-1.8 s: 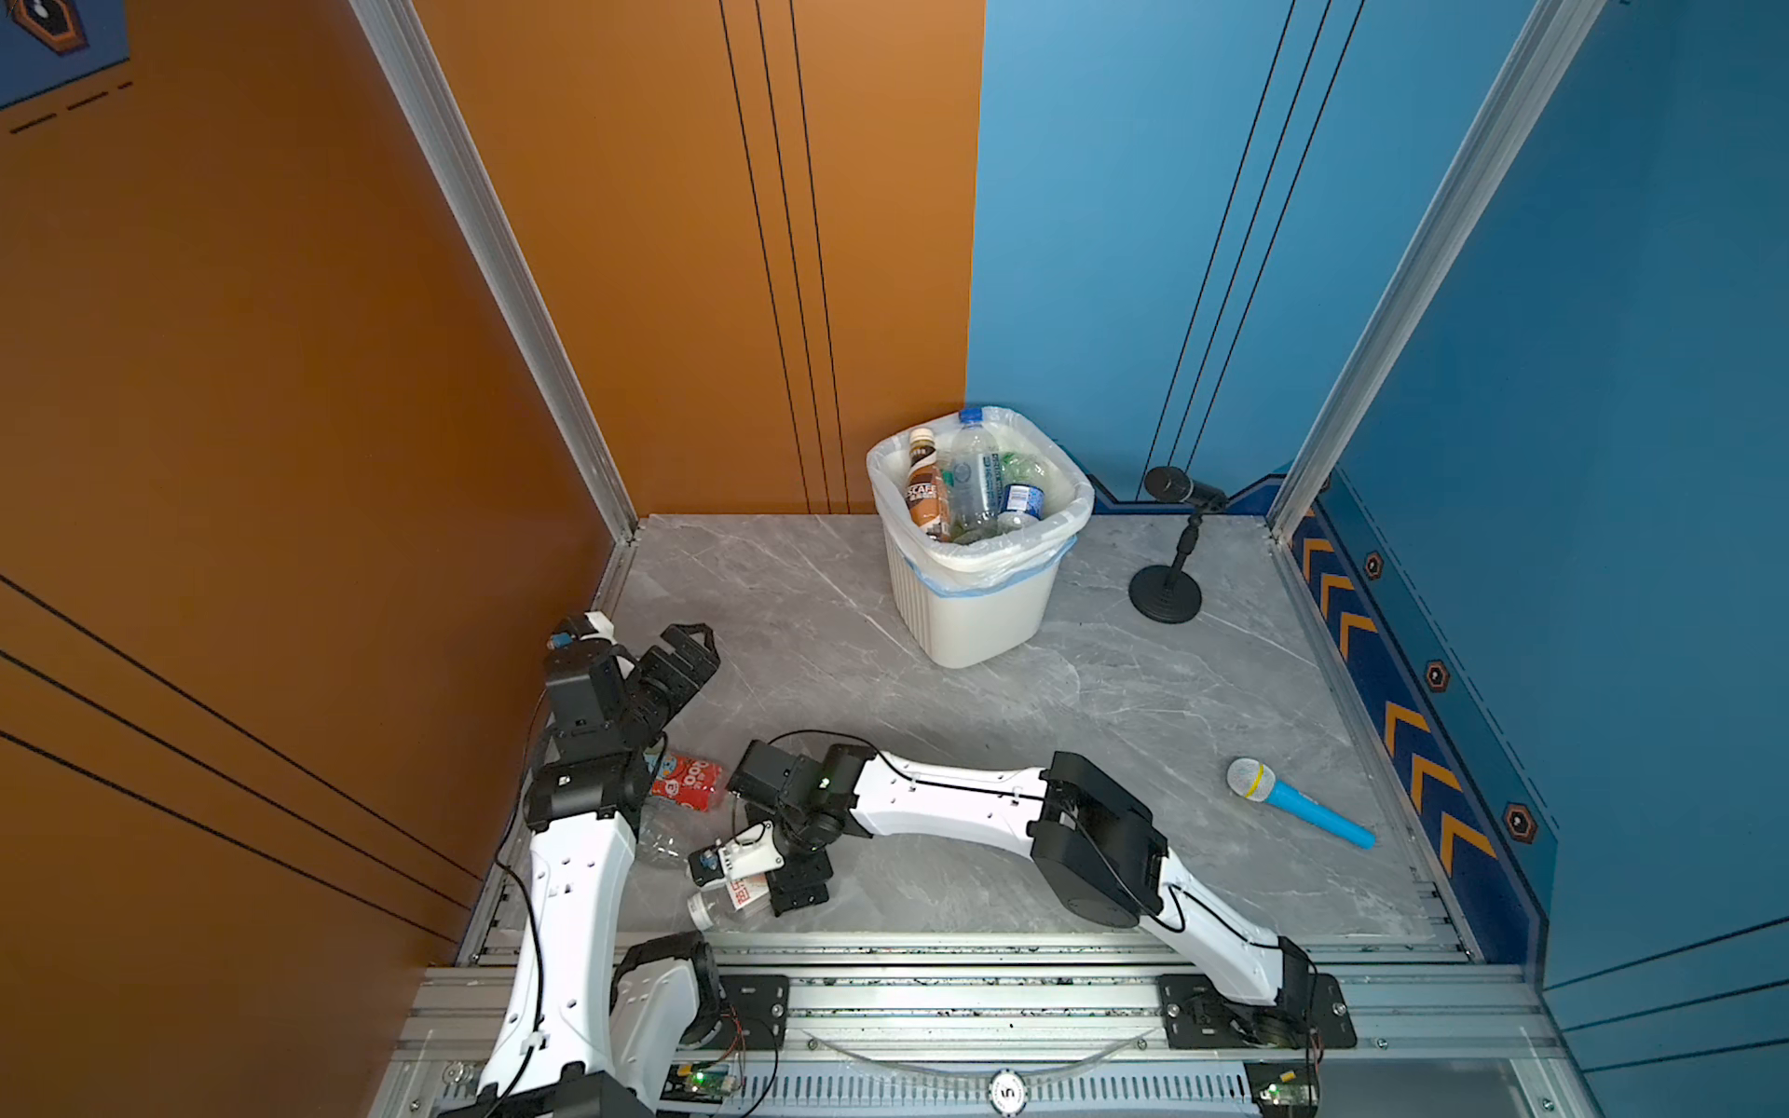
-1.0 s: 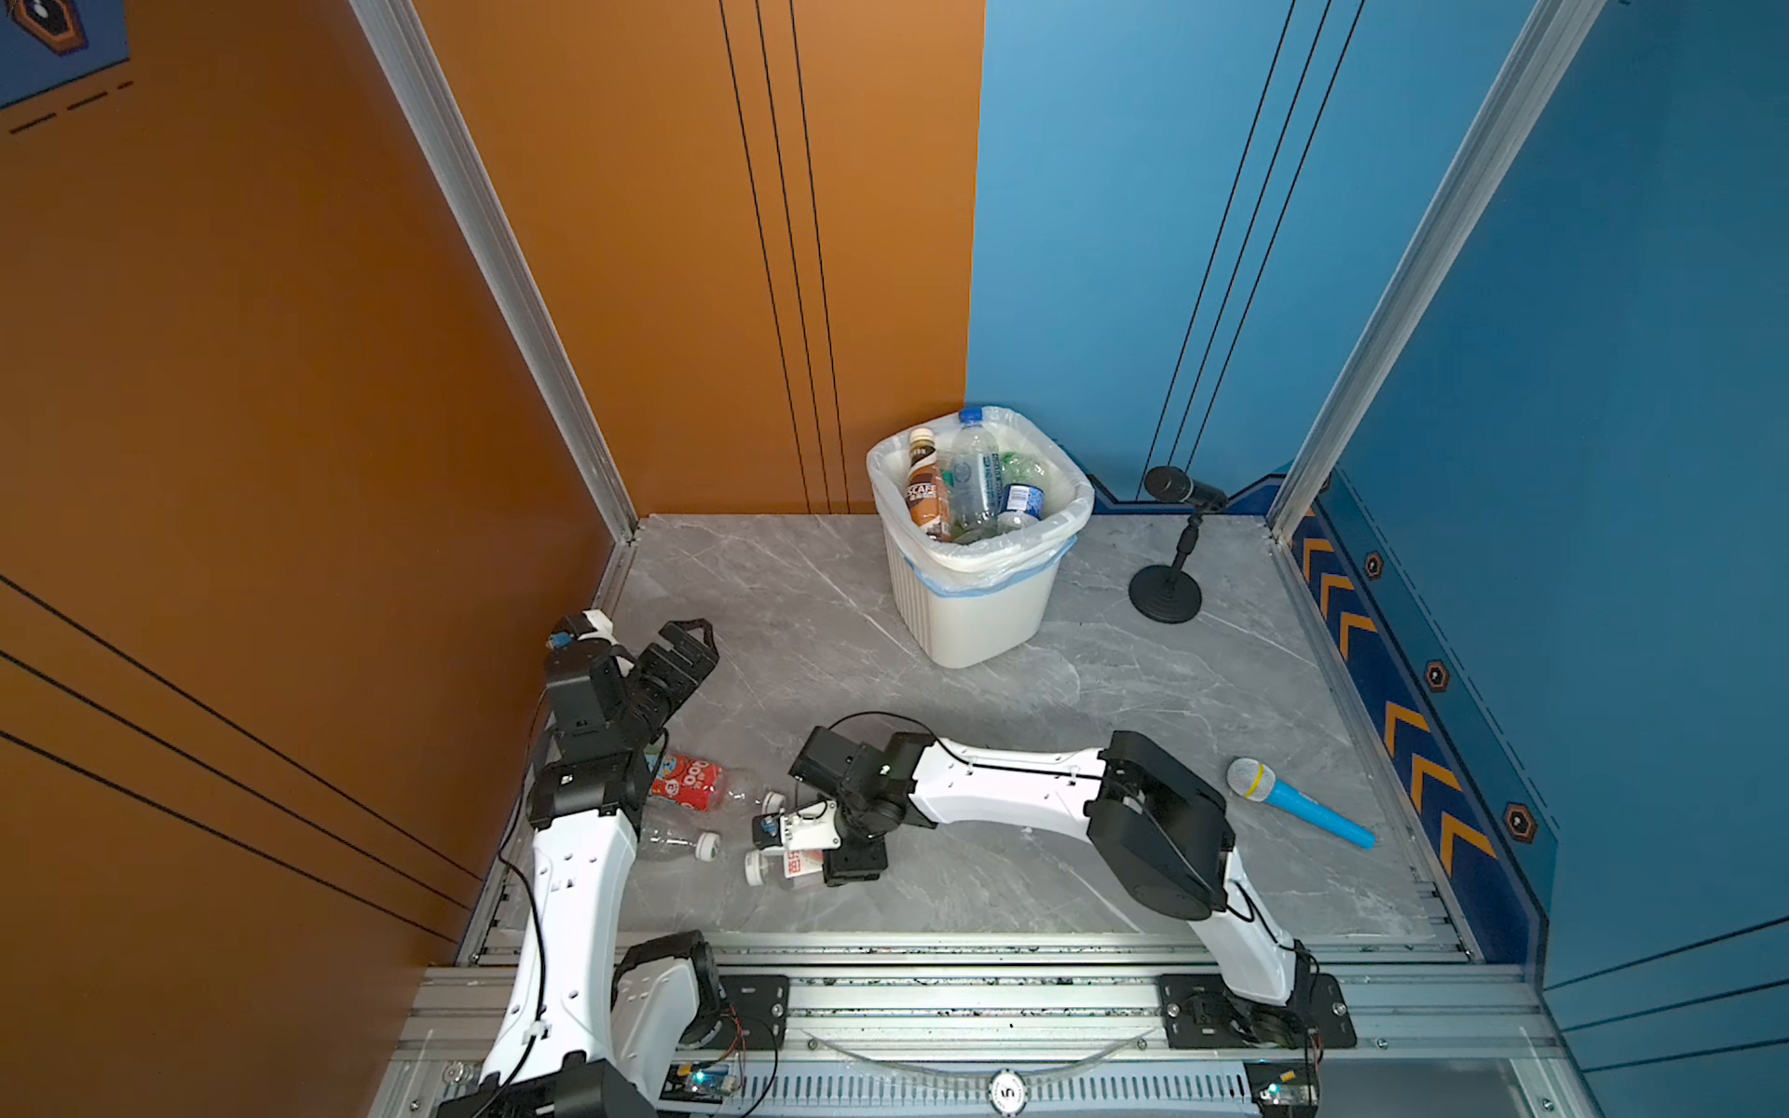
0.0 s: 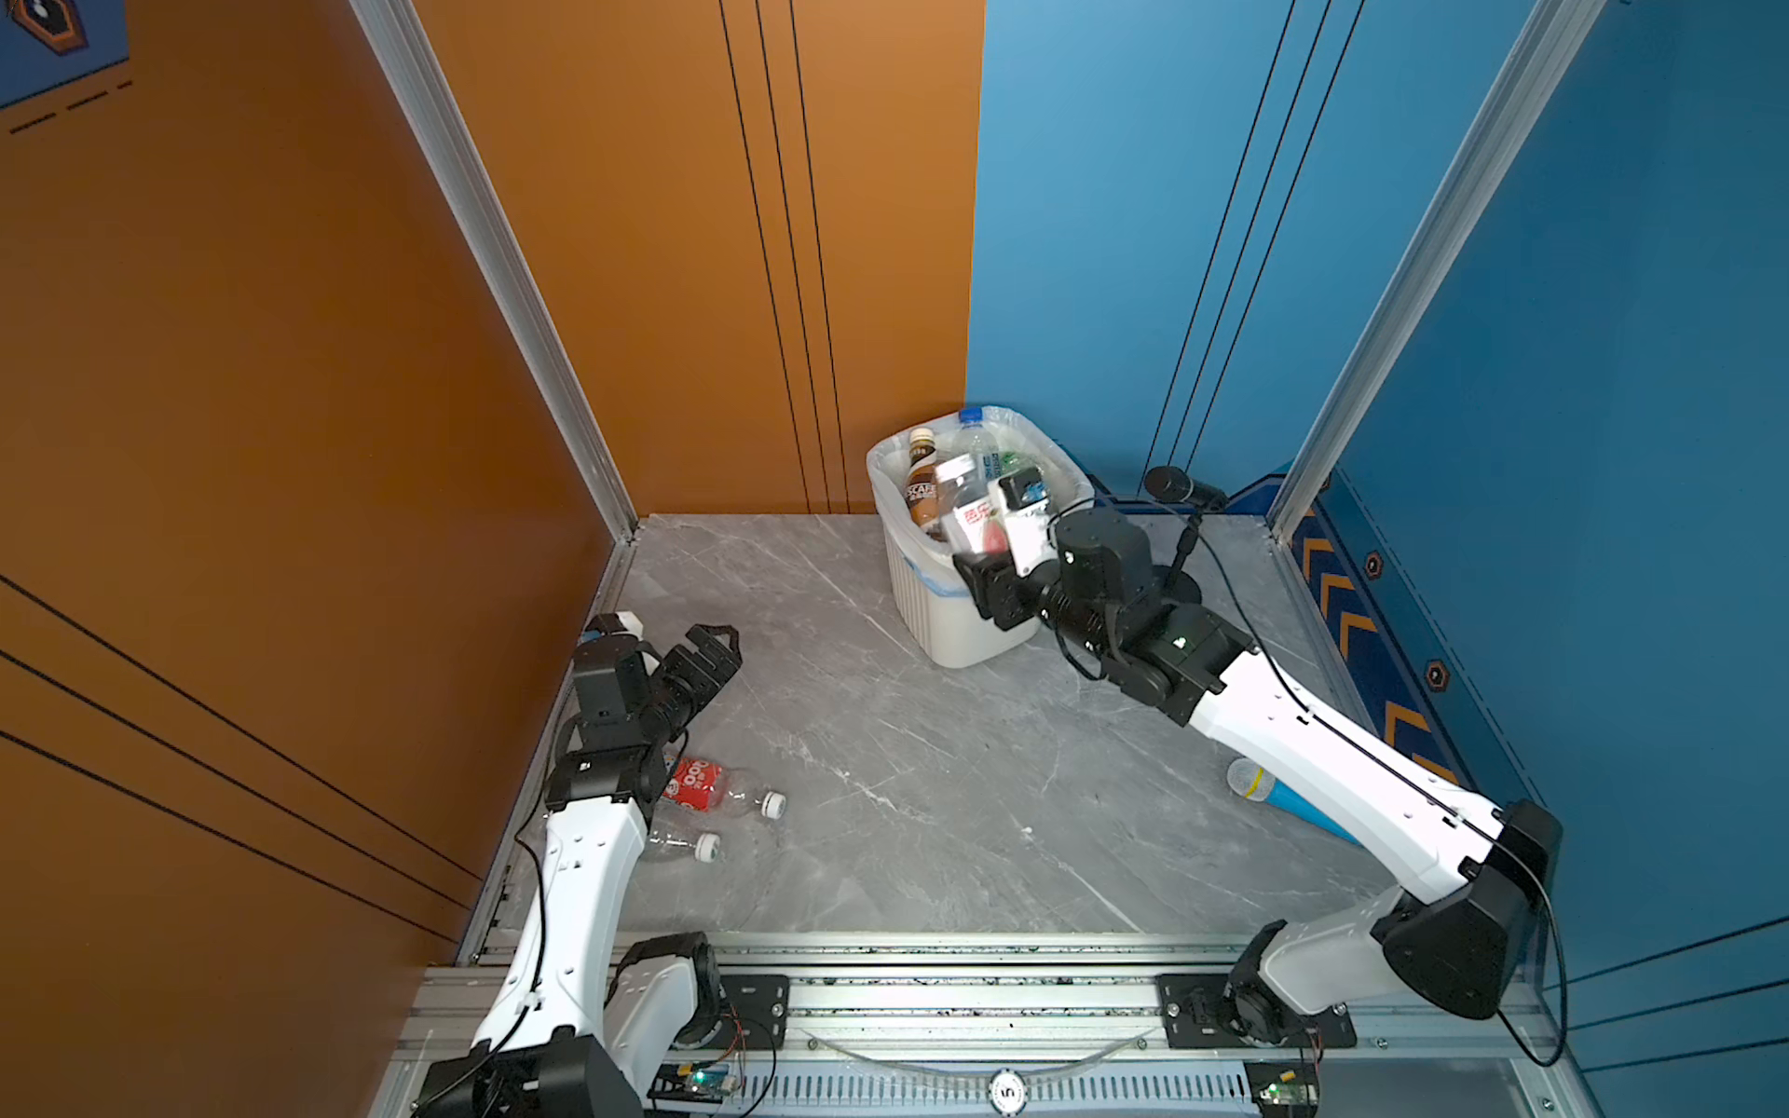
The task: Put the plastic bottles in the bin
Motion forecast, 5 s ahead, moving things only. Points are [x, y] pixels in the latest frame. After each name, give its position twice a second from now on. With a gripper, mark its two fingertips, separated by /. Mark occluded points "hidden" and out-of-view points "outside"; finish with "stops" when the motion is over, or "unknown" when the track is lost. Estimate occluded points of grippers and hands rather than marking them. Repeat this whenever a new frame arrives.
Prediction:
small bottle with pink and white label: [967, 511] [991, 450] [999, 457] [1001, 484] stops
clear bottle with red label: [696, 783] [696, 783] [696, 783] [696, 783] [696, 783] [696, 783] [702, 778] [710, 763] [734, 742] [777, 665] [861, 446]
robot's left gripper: [693, 679]/[734, 632] [695, 698]/[739, 651] [696, 711]/[740, 661] [695, 741]/[741, 687] [679, 789]/[724, 728] [674, 809]/[716, 748] [684, 792]/[720, 739] [700, 782]/[731, 735] [731, 761]/[753, 725] [764, 689]/[788, 661] [853, 449]/[889, 437]
robot's right gripper: [960, 557]/[1006, 536] [984, 465]/[1031, 456] [992, 433]/[1068, 424] [1092, 527]/[1169, 532] [1079, 568]/[1150, 575] [1084, 574]/[1152, 583] [1092, 577]/[1161, 587] [1094, 582]/[1162, 593] [1102, 578]/[1170, 591] [1110, 574]/[1178, 588] [1128, 584]/[1197, 599]

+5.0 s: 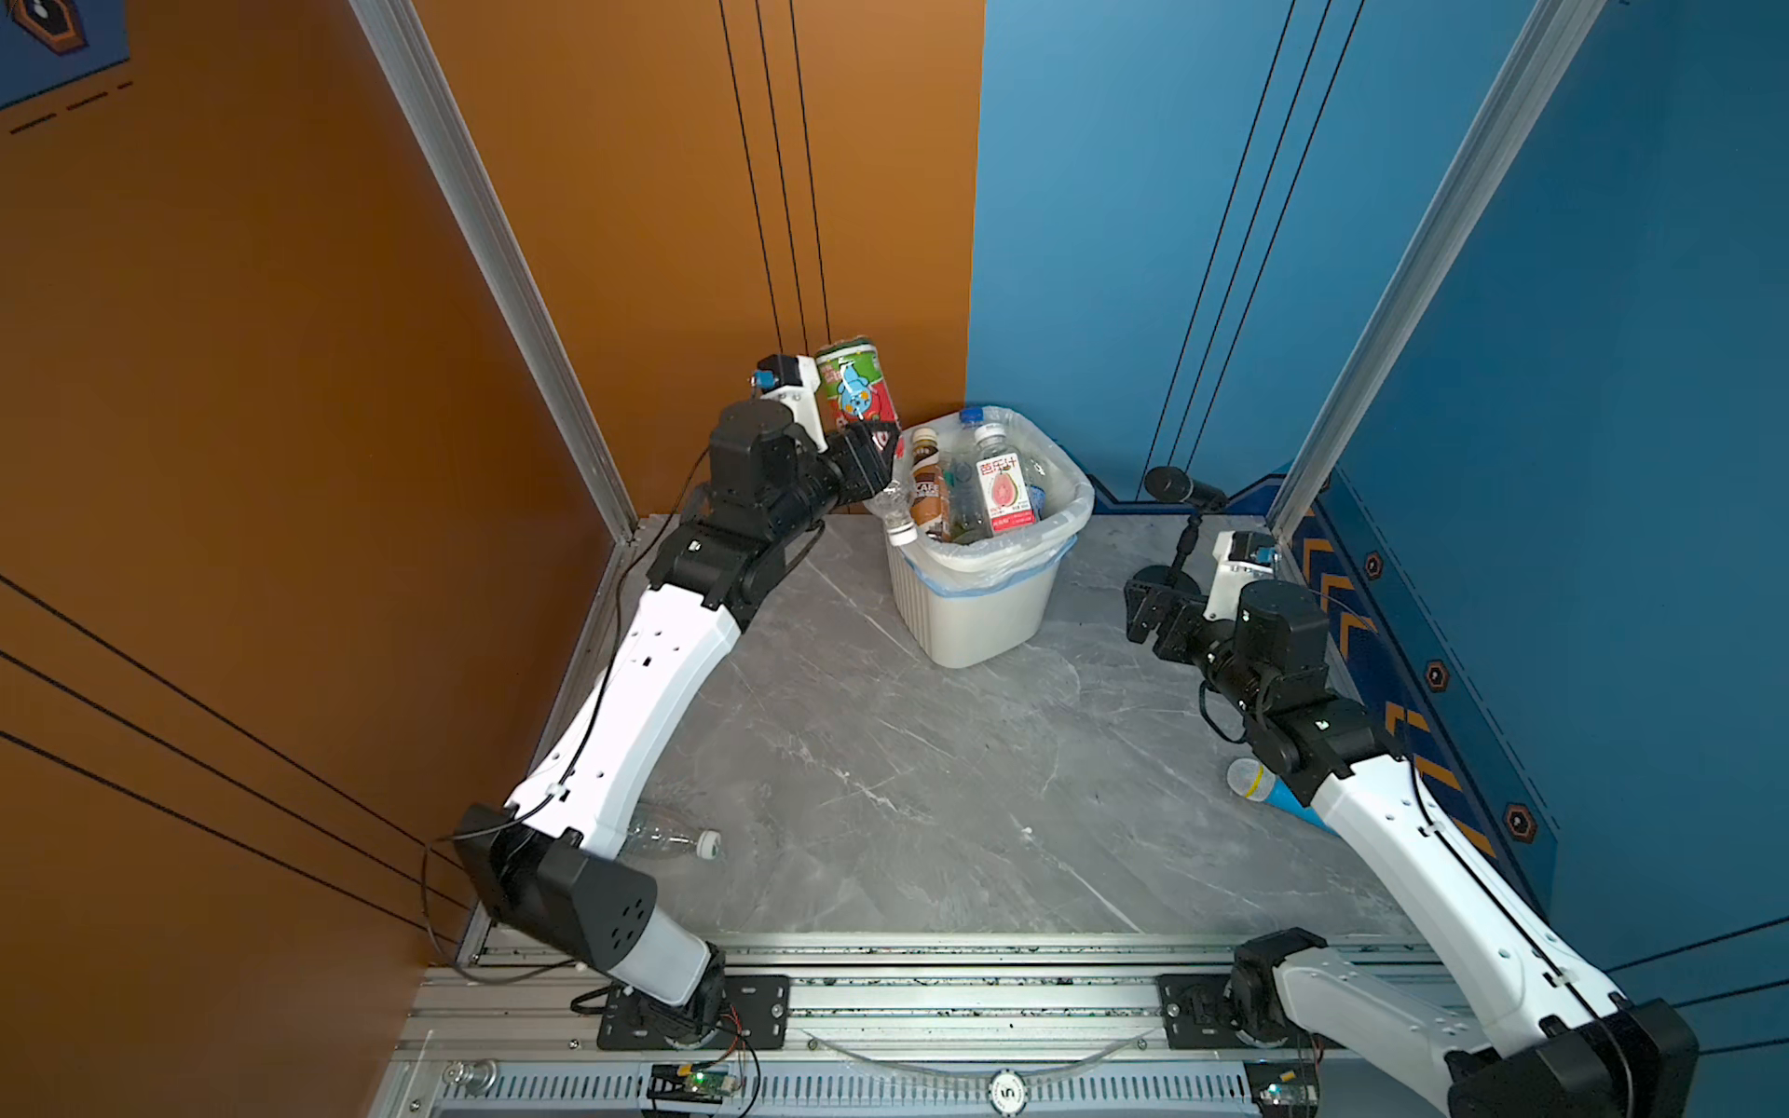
clear bottle with red label: [867, 430] [939, 416] [950, 478] stops
clear bottle with dark green label: [621, 830] [621, 830] [621, 830] [621, 830] [621, 830] [621, 830] [621, 830] [623, 826] [626, 820] [664, 759] [744, 643]
robot's left gripper: [860, 440]/[896, 429] [933, 421]/[966, 412] [919, 437]/[980, 422] [835, 522]/[903, 511] [737, 647]/[805, 612] [601, 824]/[650, 749] [597, 896]/[631, 814] [604, 879]/[635, 802] [639, 853]/[656, 805] [660, 798]/[675, 760] [732, 681]/[760, 655]
robot's right gripper: [1129, 585]/[1198, 600] [1142, 591]/[1211, 608] [1148, 589]/[1217, 608] [1136, 595]/[1204, 613] [1079, 622]/[1145, 632] [1058, 620]/[1120, 629] [1050, 618]/[1110, 627] [1047, 618]/[1106, 628] [1046, 617]/[1105, 627] [1049, 616]/[1108, 626] [1064, 607]/[1124, 619]

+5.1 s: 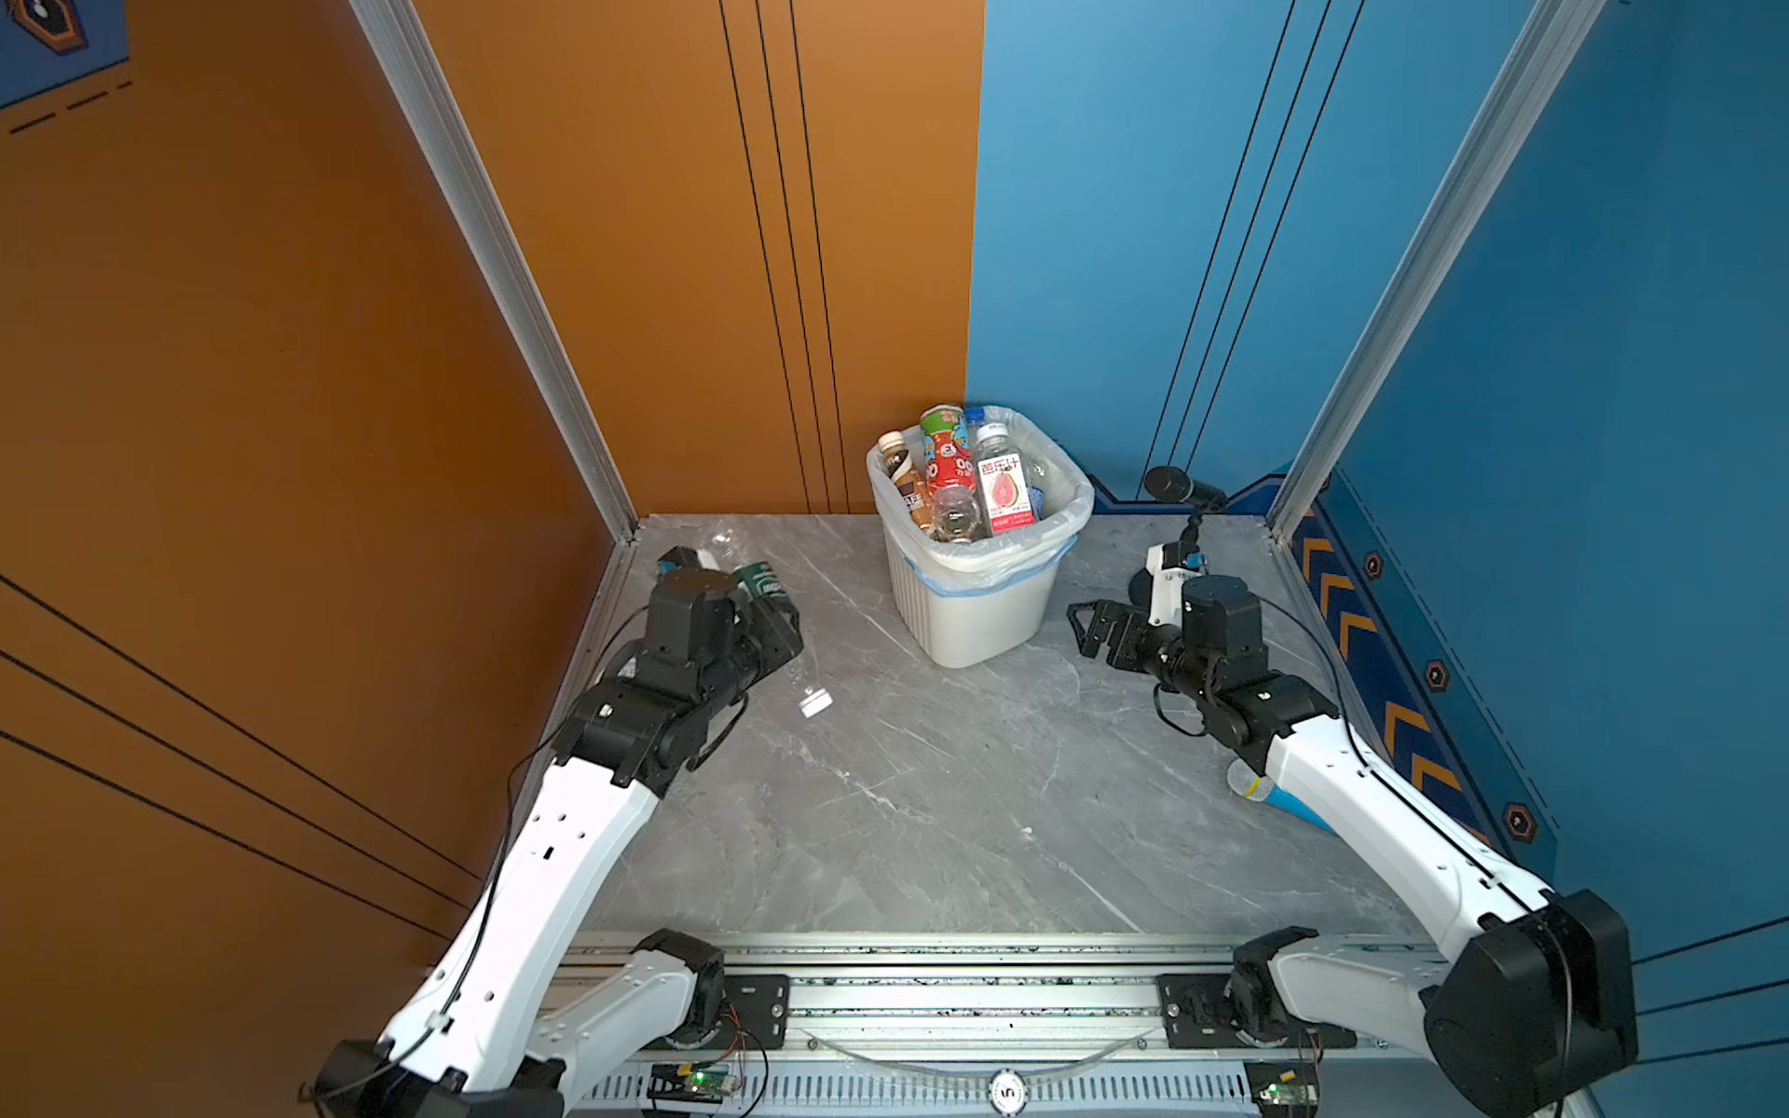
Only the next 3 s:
clear bottle with dark green label: [766, 612] [889, 442] [967, 400] [977, 421] [987, 439] stops
robot's left gripper: [764, 633]/[796, 612] [882, 467]/[921, 457] [959, 419]/[998, 413] [937, 446]/[1003, 434] [910, 432]/[980, 422] [751, 630]/[824, 628] [698, 676]/[768, 670]
robot's right gripper: [1071, 610]/[1130, 622] [1098, 618]/[1159, 633] [1110, 621]/[1171, 638] [1115, 620]/[1177, 638] [1122, 622]/[1185, 641] [1185, 647]/[1262, 668] [1187, 685]/[1264, 699]

